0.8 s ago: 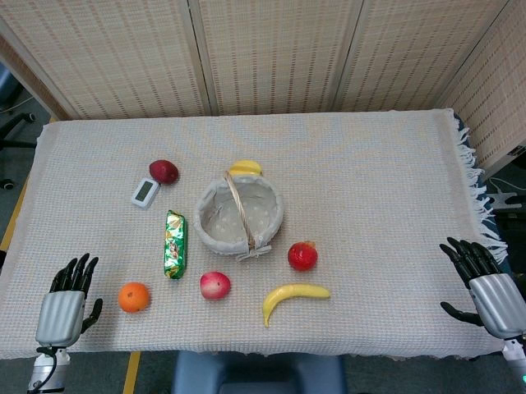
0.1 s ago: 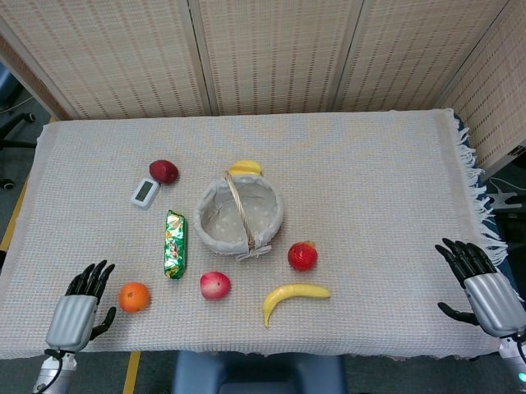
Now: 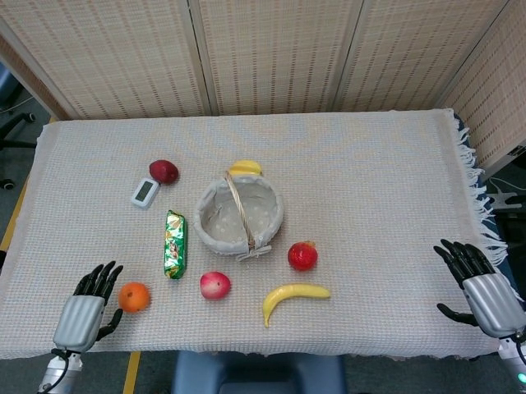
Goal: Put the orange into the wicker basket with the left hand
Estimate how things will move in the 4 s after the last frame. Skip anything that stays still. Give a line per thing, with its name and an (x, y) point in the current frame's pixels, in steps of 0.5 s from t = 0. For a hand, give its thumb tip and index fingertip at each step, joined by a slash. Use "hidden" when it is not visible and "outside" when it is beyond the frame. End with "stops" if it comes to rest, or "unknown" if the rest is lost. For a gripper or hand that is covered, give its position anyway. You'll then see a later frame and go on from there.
orange: (134, 297) (134, 297) (135, 295) (134, 290) (134, 249) (155, 218) (196, 207) (237, 209) (247, 222)
left robot hand: (120, 310)/(122, 267) (130, 311)/(133, 270) (139, 310)/(143, 270) (138, 305)/(139, 264) (139, 265)/(138, 224) (158, 234)/(160, 195) (197, 224)/(205, 186) (201, 224)/(209, 184) (148, 243)/(153, 201)

